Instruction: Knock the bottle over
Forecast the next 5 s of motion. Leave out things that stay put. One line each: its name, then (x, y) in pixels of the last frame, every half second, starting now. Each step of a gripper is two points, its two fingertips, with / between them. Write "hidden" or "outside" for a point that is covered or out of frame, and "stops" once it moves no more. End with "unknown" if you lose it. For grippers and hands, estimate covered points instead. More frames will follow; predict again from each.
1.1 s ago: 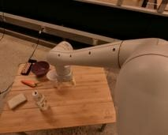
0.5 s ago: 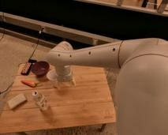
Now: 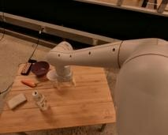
robot's right gripper: (59, 89)/(76, 87) (59, 89)/(76, 87) (59, 89)/(76, 87) (59, 89)/(76, 87) (59, 89)/(76, 87) (59, 89)/(76, 87) (59, 89)/(76, 87) (59, 89)/(76, 87) (59, 89)/(75, 87) (55, 89)/(72, 86) (51, 89)/(67, 85)

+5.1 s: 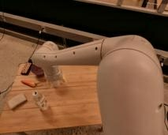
white plastic bottle: (41, 101) (41, 101) (41, 101) (41, 101) (41, 101) (41, 101) (33, 105) (20, 111) (15, 113) stops
robot's right gripper: (50, 89)/(66, 84) (50, 88)/(66, 82) (52, 91)/(67, 84) (54, 97)/(69, 89) (58, 95)/(72, 87) (53, 98)/(67, 89) (35, 106)/(49, 96) (29, 102)/(43, 91) (33, 95)/(48, 85) stops

